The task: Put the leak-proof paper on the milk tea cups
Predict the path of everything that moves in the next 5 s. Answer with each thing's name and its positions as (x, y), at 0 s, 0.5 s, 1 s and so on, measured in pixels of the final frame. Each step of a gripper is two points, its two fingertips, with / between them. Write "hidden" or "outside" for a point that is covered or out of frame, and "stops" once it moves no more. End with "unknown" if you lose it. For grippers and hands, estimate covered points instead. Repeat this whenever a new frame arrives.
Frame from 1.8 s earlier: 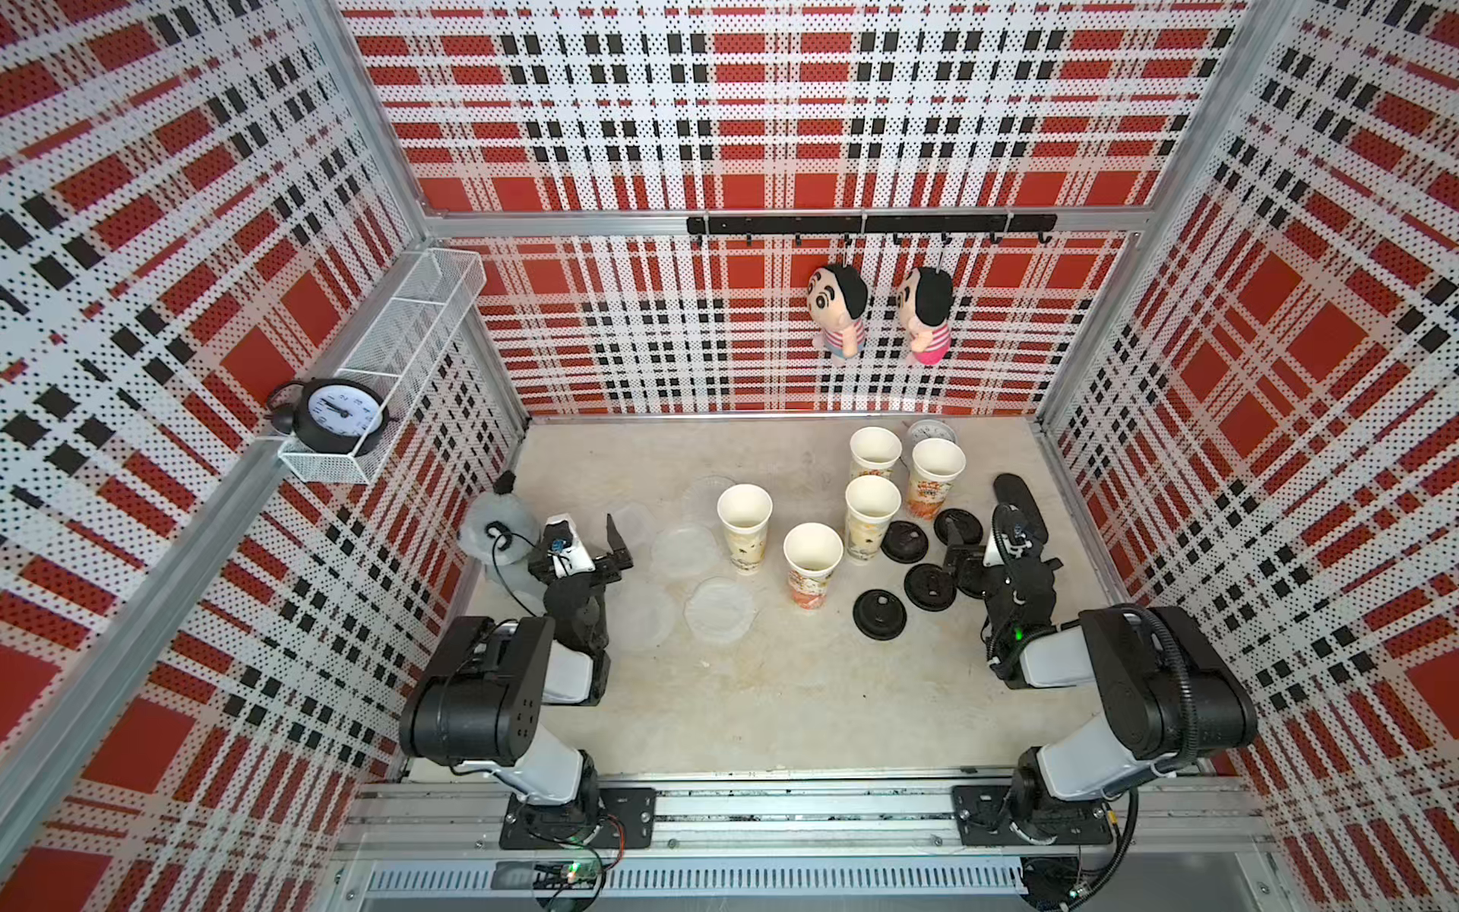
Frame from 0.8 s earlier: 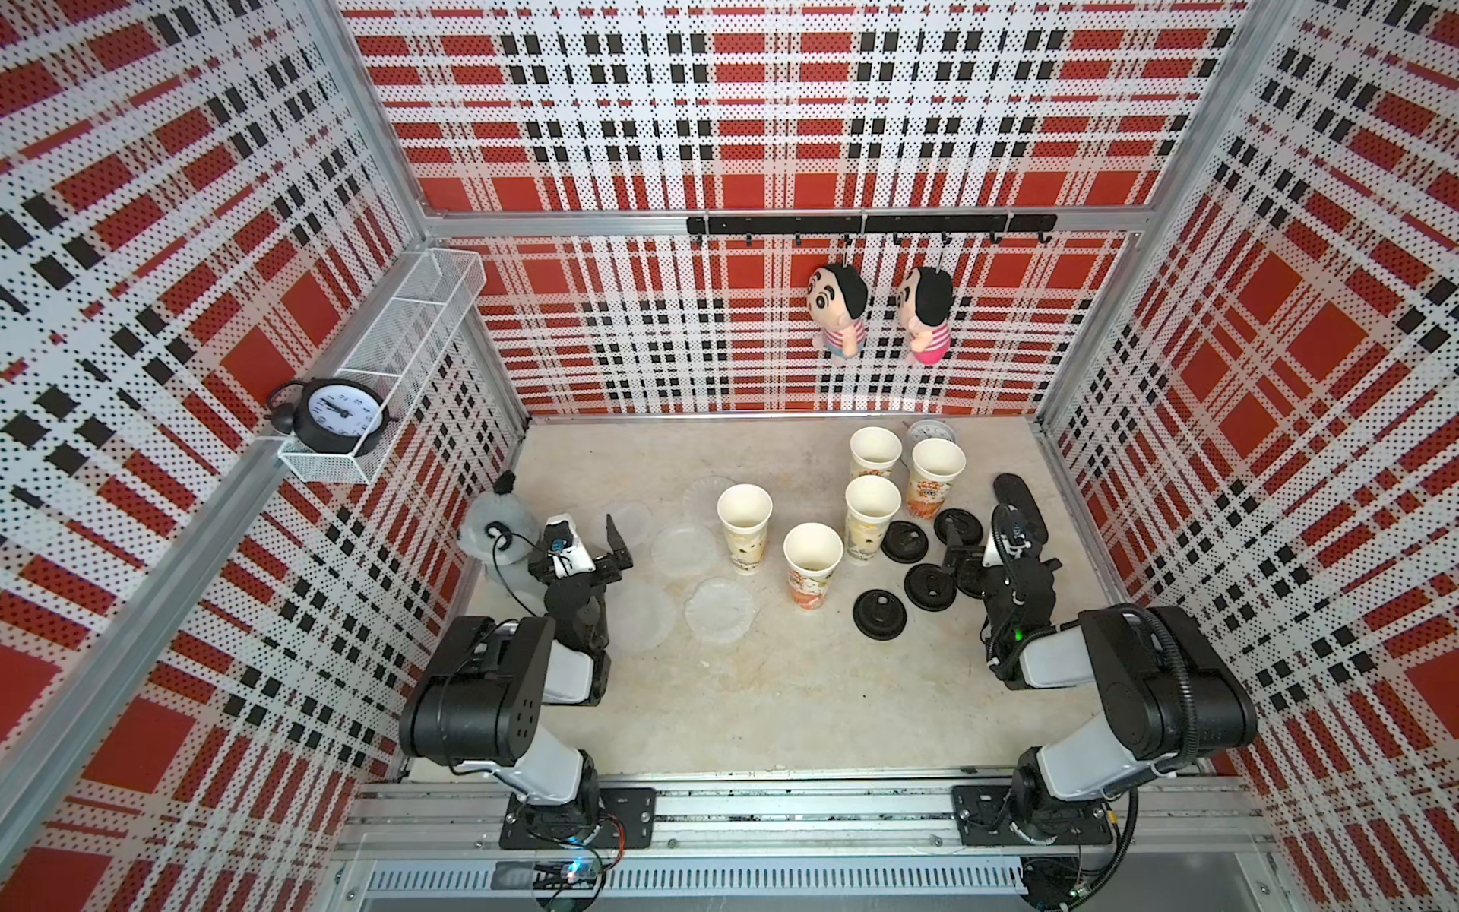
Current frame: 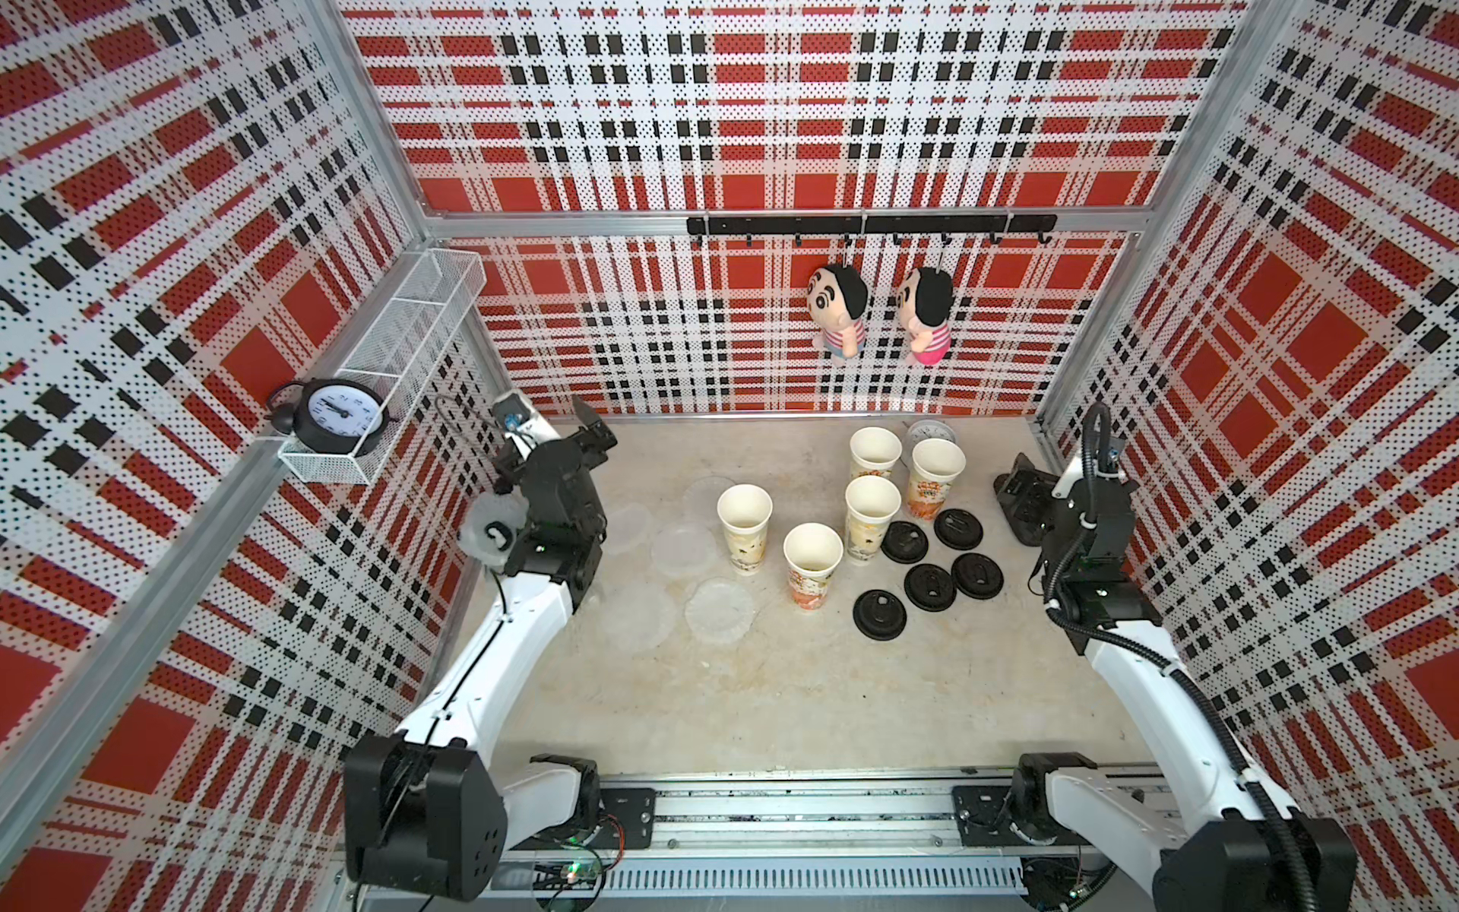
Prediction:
translucent round leak-proof paper: (720, 611) (720, 611) (720, 611) (720, 611) (720, 611) (720, 611) (720, 611) (713, 613) (695, 586) (703, 503) (745, 479)
robot's left gripper: (519, 432)/(578, 400) (625, 413)/(656, 405) (657, 489)/(685, 484) (676, 531)/(707, 530) (678, 602)/(707, 599) (681, 619)/(708, 615) (684, 622)/(700, 619) (684, 622)/(686, 622) (672, 578)/(674, 578) (668, 488)/(669, 488) (732, 463)/(734, 463)
robot's right gripper: (1021, 457)/(1084, 477) (1000, 492)/(1065, 513) (994, 520)/(1057, 539) (982, 535)/(1042, 551) (980, 535)/(1038, 550) stops

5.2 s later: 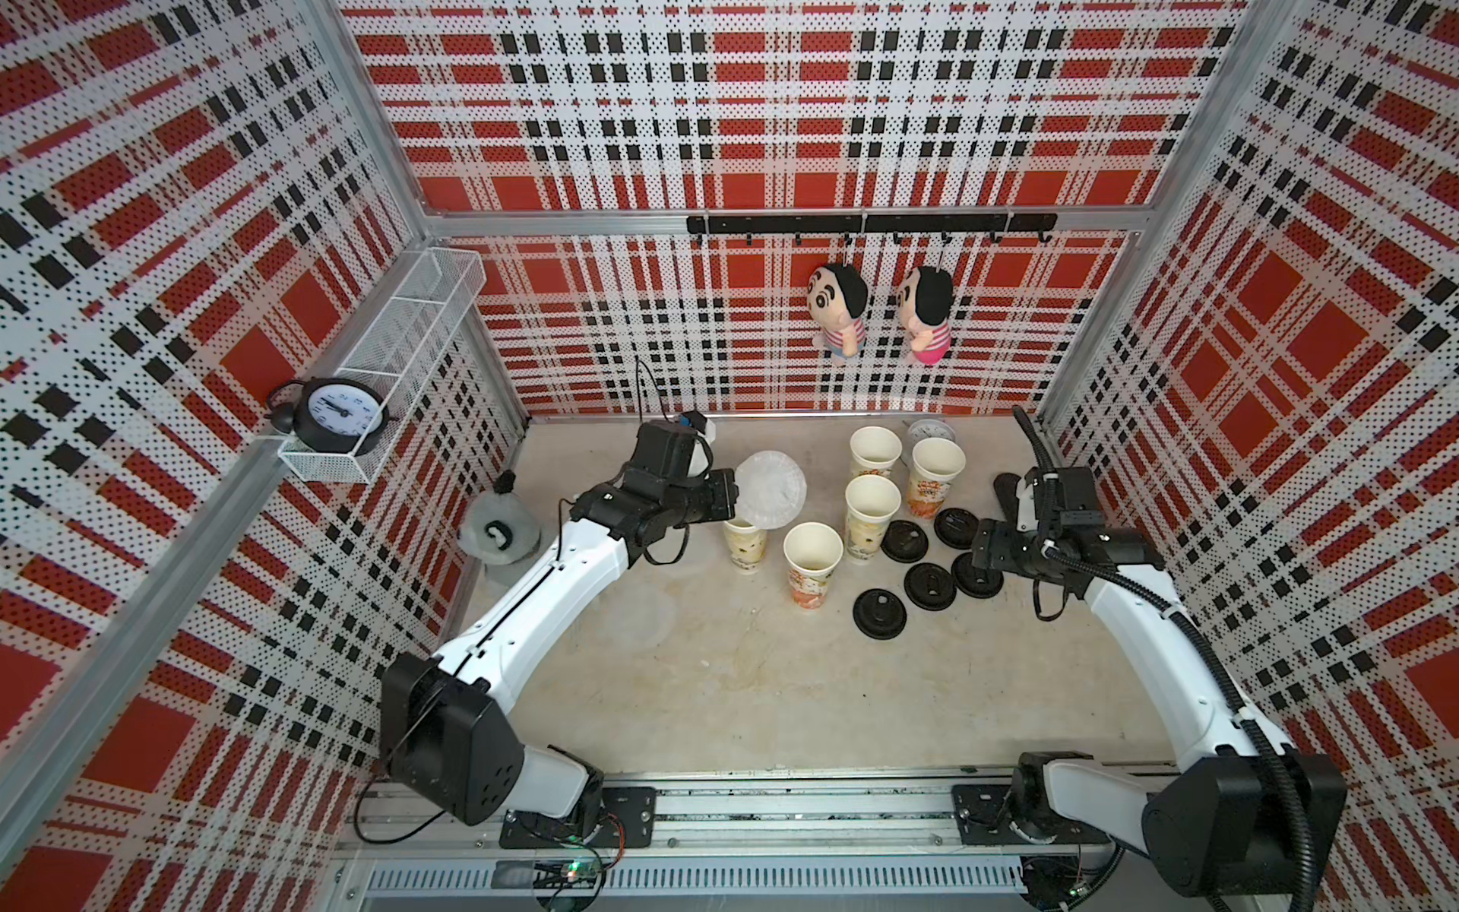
robot's left gripper: (735, 491)/(737, 491) (723, 501)/(724, 501) (720, 507)/(721, 507) (712, 507)/(713, 506) (708, 508)/(718, 506) (697, 510)/(723, 505) (666, 486)/(717, 478) (649, 482)/(704, 474) stops
robot's right gripper: (976, 545)/(1030, 557) (976, 545)/(1031, 557) (976, 546)/(1030, 558) (975, 548)/(1030, 560) (975, 548)/(1030, 560) (974, 549)/(1029, 561) (963, 580)/(1020, 594) (963, 574)/(1015, 589) (961, 565)/(1009, 579) stops

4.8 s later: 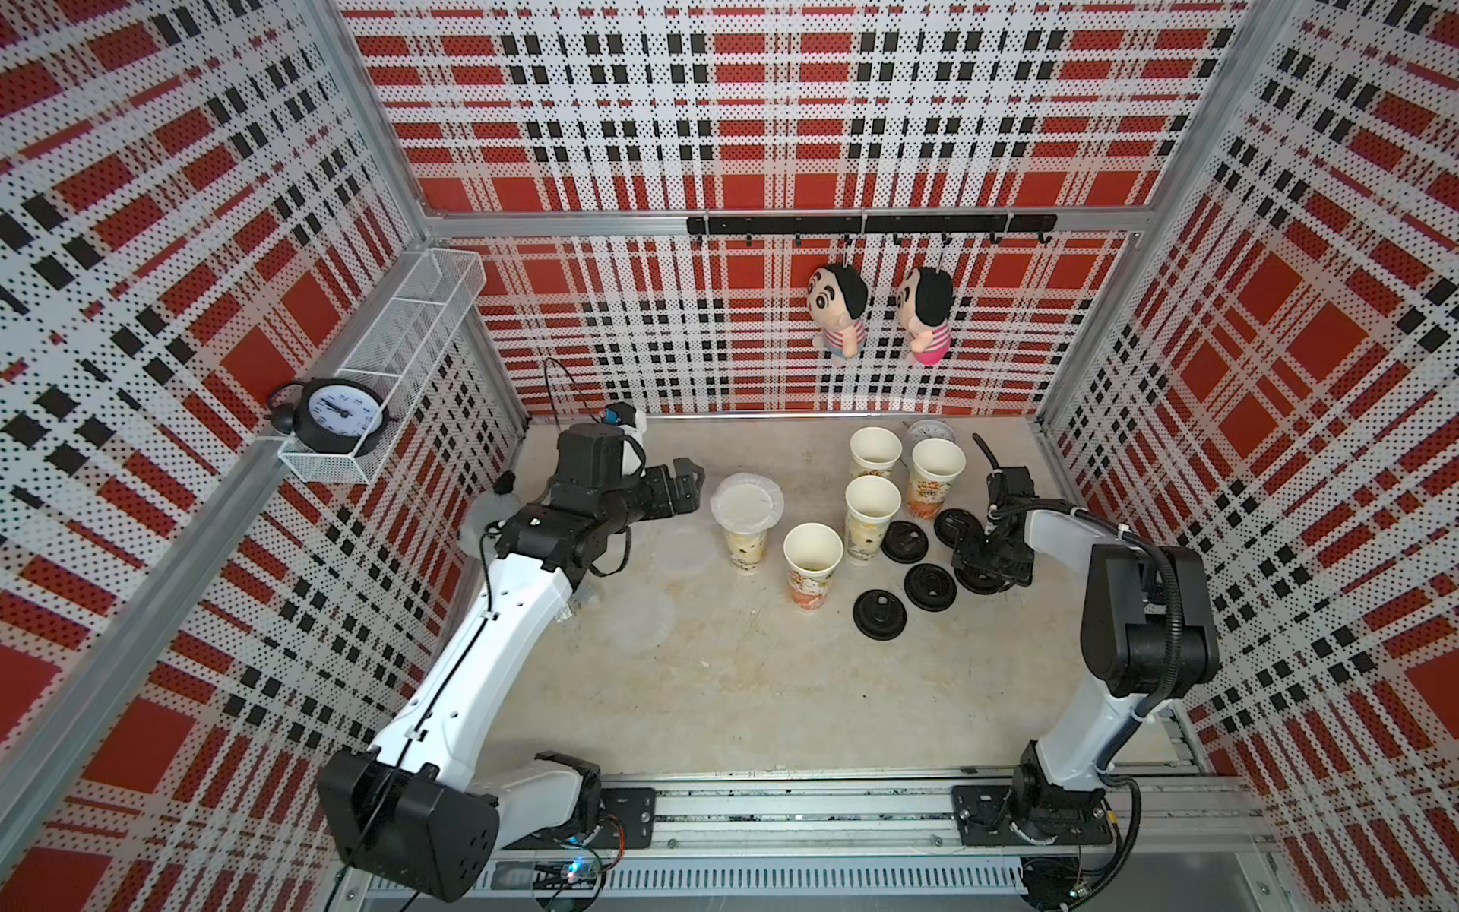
black plastic cup lid: (982, 570) (982, 570) (919, 513) (862, 475) (818, 485) (775, 496) (751, 502) stops
robot's left gripper: (646, 482)/(701, 473) (637, 480)/(693, 471) (624, 487)/(679, 476) (613, 498)/(668, 486) (608, 501)/(664, 488) stops
robot's right gripper: (960, 562)/(1004, 575) (964, 562)/(1004, 574) (955, 505)/(1000, 511) (814, 471)/(855, 458) (755, 496)/(792, 479) (741, 505)/(776, 489) (734, 503)/(769, 487) (733, 506)/(768, 490) stops

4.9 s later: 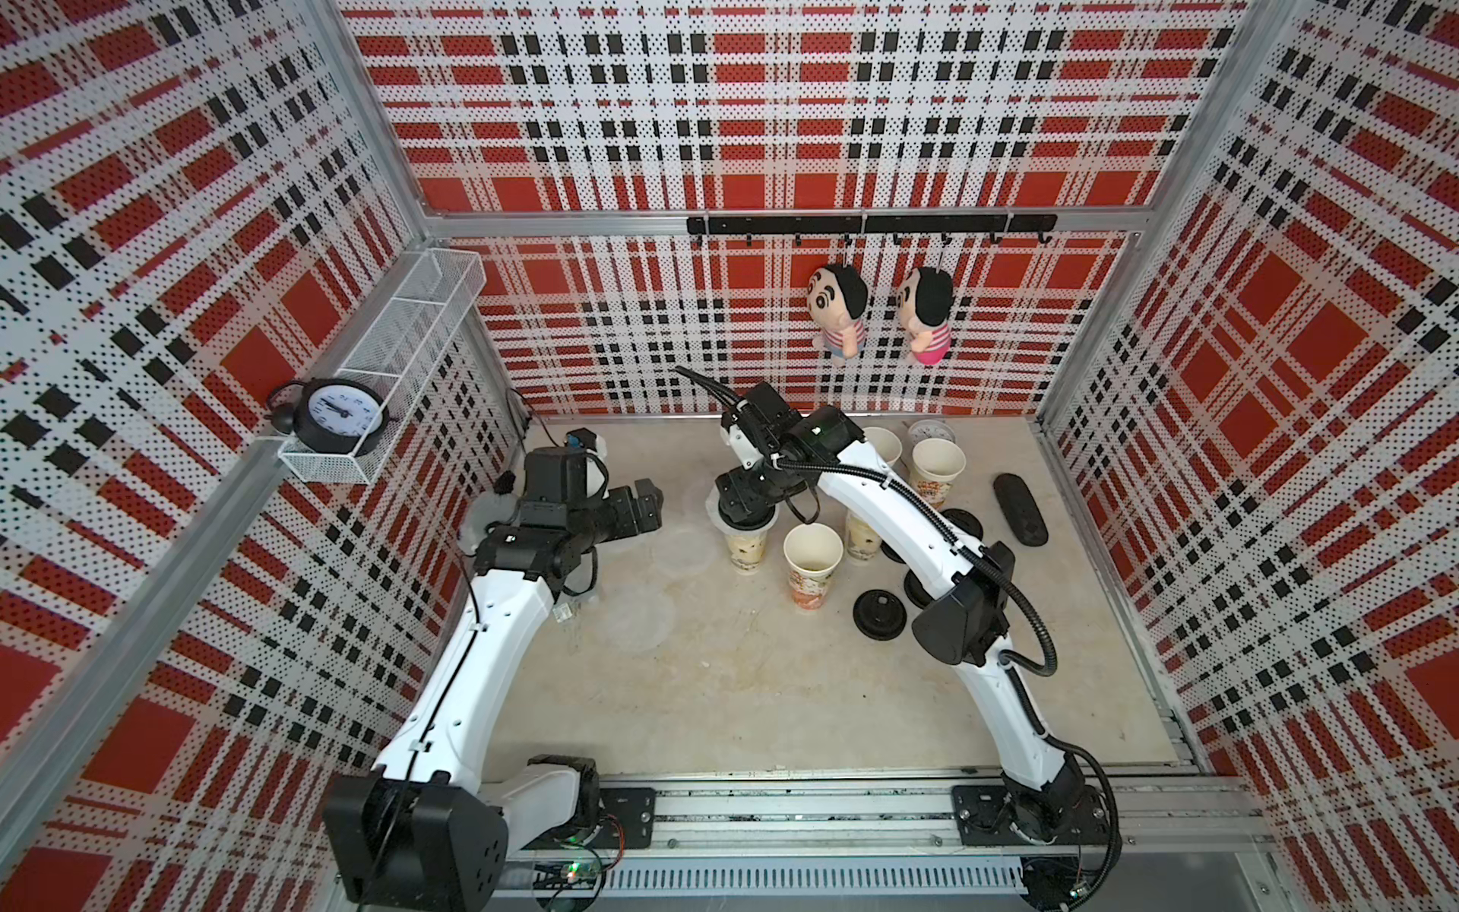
robot's left gripper: (604, 508)/(660, 496) (628, 500)/(685, 493) (650, 471)/(711, 470) (690, 467)/(747, 474) (698, 477)/(753, 487) (690, 469)/(747, 478) (676, 464)/(735, 469) (667, 469)/(727, 474) (673, 470)/(731, 474) (686, 480)/(741, 487) (688, 480)/(742, 487)
robot's right gripper: (723, 507)/(764, 490) (717, 505)/(761, 488) (750, 483)/(800, 469) (827, 516)/(877, 512) (846, 537)/(896, 536) (824, 515)/(870, 514) (790, 512)/(832, 506) (774, 508)/(817, 500) stops

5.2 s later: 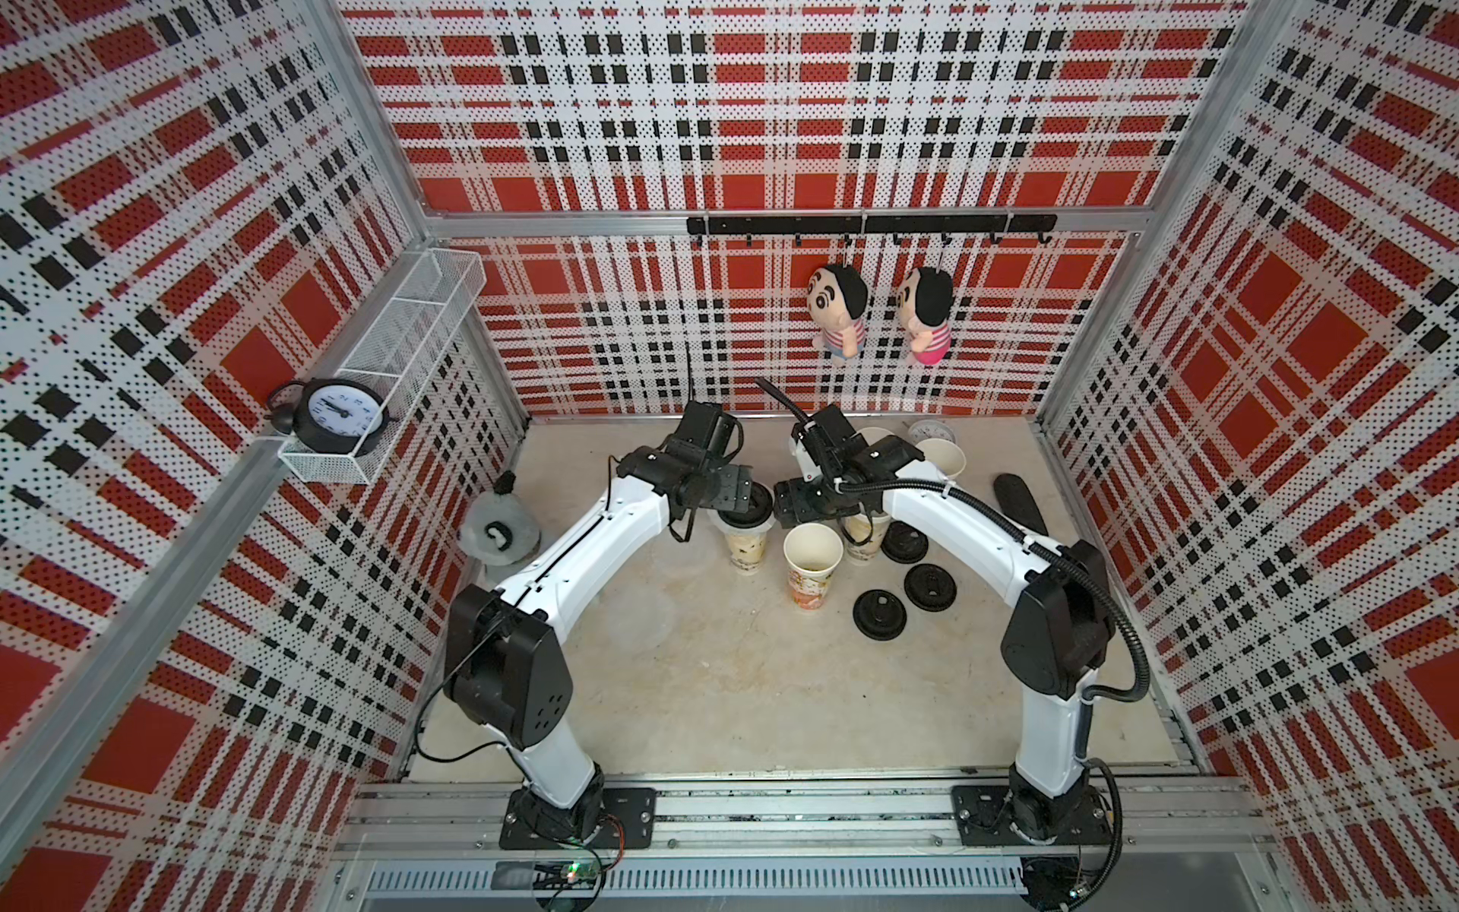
robot's right gripper: (775, 513)/(818, 505) (775, 513)/(818, 505) (775, 513)/(817, 505) (775, 513)/(818, 505) (775, 511)/(818, 504) (772, 498)/(812, 493) (768, 499)/(801, 495) (768, 501)/(796, 499) (769, 500)/(800, 497) (759, 489)/(794, 485) (750, 492)/(785, 489)

